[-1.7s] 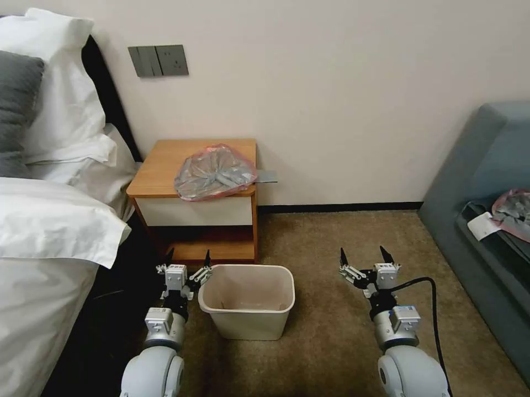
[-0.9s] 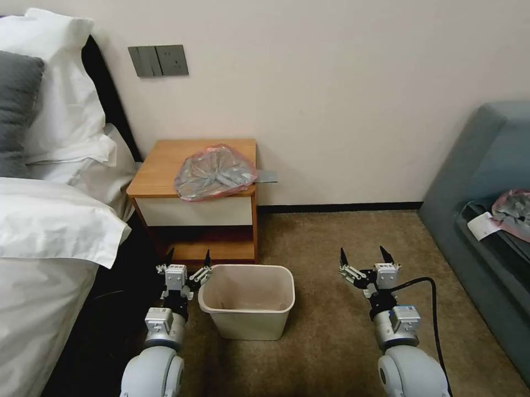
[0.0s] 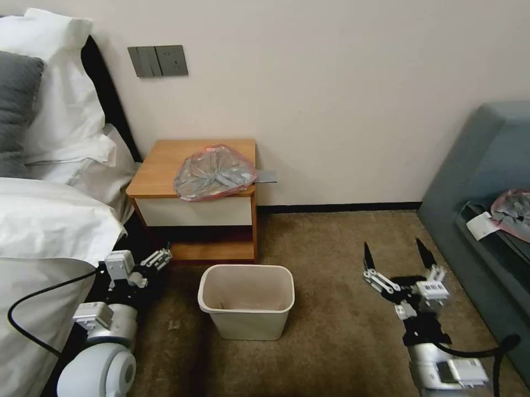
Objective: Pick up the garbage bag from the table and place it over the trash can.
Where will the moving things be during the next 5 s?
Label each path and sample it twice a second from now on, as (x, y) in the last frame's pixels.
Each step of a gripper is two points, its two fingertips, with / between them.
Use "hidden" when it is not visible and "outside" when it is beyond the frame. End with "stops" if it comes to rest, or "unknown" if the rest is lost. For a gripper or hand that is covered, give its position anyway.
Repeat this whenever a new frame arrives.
gray garbage bag with pink trim: (218, 173) (218, 173) (218, 173) (218, 173) (218, 173) (218, 173) (220, 178) (226, 189) (230, 210) (223, 268) (219, 284)
robot's left gripper: (126, 236)/(167, 232) (125, 250)/(165, 243) (124, 258)/(164, 251) (122, 260)/(163, 253) (122, 260)/(162, 252) (122, 260)/(163, 253) (125, 261)/(166, 254) (124, 259)/(164, 252) (106, 243)/(150, 234) (111, 240)/(155, 231) (119, 244)/(163, 237)
robot's right gripper: (416, 241)/(365, 245) (347, 202)/(307, 219) (287, 173)/(268, 199) (277, 156)/(264, 182) (275, 161)/(264, 186) (268, 167)/(263, 180) (269, 176)/(269, 176) (273, 175)/(273, 175) (291, 207)/(291, 207) (281, 253)/(281, 253) (275, 275)/(275, 275)

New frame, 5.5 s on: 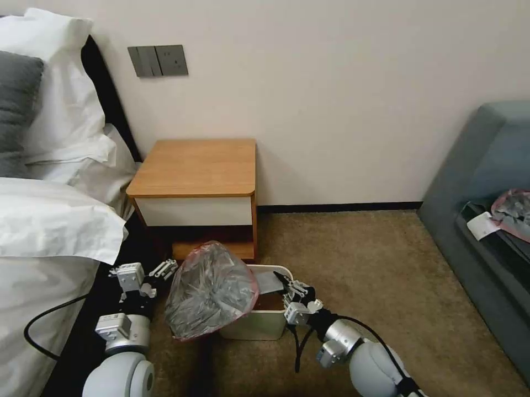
gray garbage bag with pink trim: (215, 290) (218, 291) (218, 290) (219, 289) (219, 289) (221, 289) (222, 289) (223, 289) (223, 292) (218, 287) (222, 275)
beige trash can: (247, 300) (247, 300) (247, 300) (247, 300) (247, 300) (247, 300) (247, 300) (247, 300) (245, 301) (240, 290) (246, 274)
robot's left gripper: (131, 248)/(172, 242) (157, 242)/(195, 238) (181, 258)/(215, 255) (188, 278)/(218, 272) (184, 274)/(209, 267) (189, 276)/(215, 269) (185, 280)/(215, 273) (190, 279)/(211, 276) (202, 284)/(208, 283) (199, 280)/(201, 279) (201, 254)/(204, 253)
robot's right gripper: (277, 275)/(274, 283) (327, 257)/(315, 285) (346, 233)/(322, 264) (343, 238)/(315, 268) (339, 247)/(313, 277) (340, 246)/(314, 277) (340, 246)/(313, 277) (339, 249)/(313, 279) (339, 248)/(313, 279) (339, 245)/(311, 275) (311, 231)/(272, 251)

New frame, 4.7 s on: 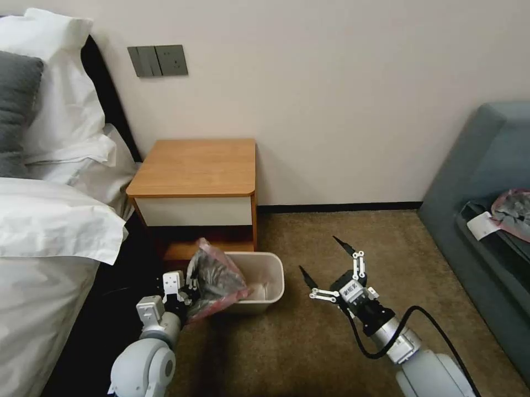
gray garbage bag with pink trim: (215, 282) (226, 270) (226, 267) (226, 267) (225, 267) (223, 268) (230, 266) (239, 263) (240, 253) (228, 234) (224, 231)
beige trash can: (237, 282) (252, 268) (250, 265) (248, 265) (247, 266) (246, 266) (246, 267) (243, 264) (237, 253) (223, 234) (219, 231)
robot's left gripper: (194, 268)/(197, 267) (204, 249)/(208, 249) (203, 246)/(206, 246) (201, 246)/(205, 246) (200, 247)/(203, 247) (201, 247)/(204, 247) (198, 250)/(201, 250) (194, 247)/(198, 247) (188, 238)/(191, 237) (172, 228)/(175, 227) (165, 230)/(167, 229)
robot's right gripper: (334, 239)/(301, 268) (287, 243)/(251, 261) (266, 248)/(232, 261) (252, 248)/(228, 257) (246, 247)/(240, 250) (241, 251)/(241, 251) (261, 229)/(261, 229) (294, 218)/(294, 218) (313, 229)/(308, 232) (314, 246)/(293, 257) (314, 234)/(281, 235)

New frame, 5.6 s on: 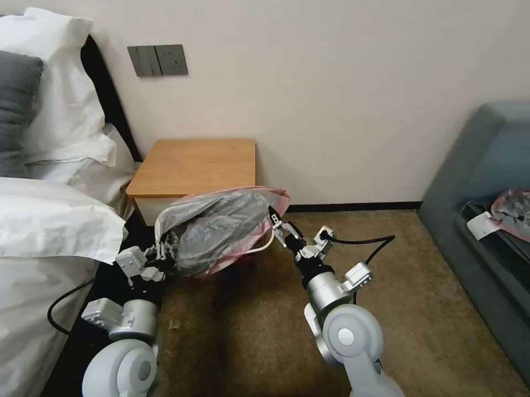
gray garbage bag with pink trim: (220, 228) (222, 232) (221, 232) (222, 232) (223, 232) (232, 235) (243, 238) (250, 241) (241, 233) (232, 230) (222, 248)
beige trash can: (215, 227) (217, 229) (217, 230) (218, 230) (220, 230) (229, 234) (241, 240) (248, 244) (234, 235) (226, 233) (222, 251)
robot's left gripper: (164, 226)/(167, 225) (166, 230)/(169, 229) (166, 231)/(169, 230) (167, 231)/(170, 229) (168, 230)/(170, 229) (189, 238)/(191, 237) (193, 237)/(195, 235) (194, 236)/(196, 234) (179, 228)/(181, 226) (178, 226)/(180, 224) (179, 235)/(183, 235)
robot's right gripper: (289, 224)/(270, 209) (280, 212)/(268, 204) (274, 209)/(273, 209) (274, 211)/(274, 211) (280, 220)/(280, 220) (293, 226)/(293, 226) (308, 234)/(308, 234) (318, 240)/(318, 240) (333, 236)/(316, 242) (337, 235)/(301, 247) (306, 194)/(272, 224)

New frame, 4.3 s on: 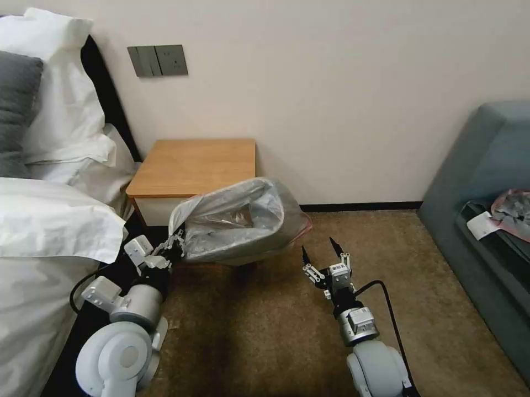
gray garbage bag with pink trim: (239, 222) (223, 242) (229, 251) (240, 257) (245, 263) (247, 262) (247, 262) (242, 262) (244, 273) (259, 295) (265, 303)
beige trash can: (229, 224) (221, 246) (229, 255) (240, 261) (246, 266) (248, 266) (248, 266) (243, 267) (243, 277) (257, 296) (264, 304)
robot's left gripper: (179, 224)/(181, 222) (171, 232)/(175, 231) (194, 242)/(197, 242) (196, 242)/(199, 242) (203, 244)/(206, 244) (205, 238)/(208, 238) (209, 239)/(213, 240) (191, 241)/(194, 241) (196, 256)/(199, 256) (215, 281)/(218, 280) (219, 288)/(222, 287)
robot's right gripper: (331, 240)/(301, 249) (345, 197)/(300, 217) (267, 228)/(253, 247) (248, 258)/(248, 258) (233, 257)/(233, 257) (231, 262)/(231, 263) (232, 262)/(232, 262) (237, 263)/(237, 263) (279, 236)/(274, 241) (341, 242)/(313, 252) (338, 243)/(301, 257)

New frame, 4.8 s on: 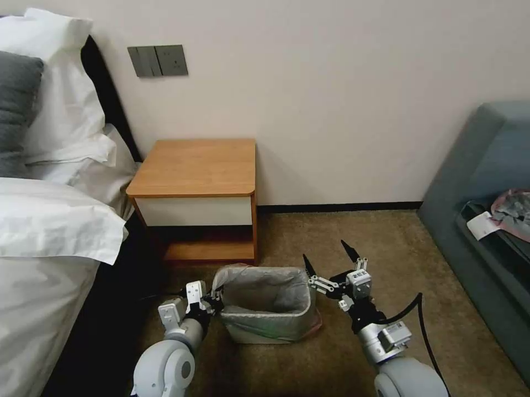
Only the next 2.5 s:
robot's left gripper: (219, 284)/(222, 284) (213, 289)/(219, 287) (201, 289)/(226, 283) (195, 284)/(227, 278) (175, 252)/(209, 250) (176, 253)/(210, 250)
robot's right gripper: (342, 243)/(305, 257) (341, 241)/(304, 256) (338, 243)/(301, 256) (334, 242)/(297, 256) (359, 252)/(319, 255) (360, 251)/(321, 255)

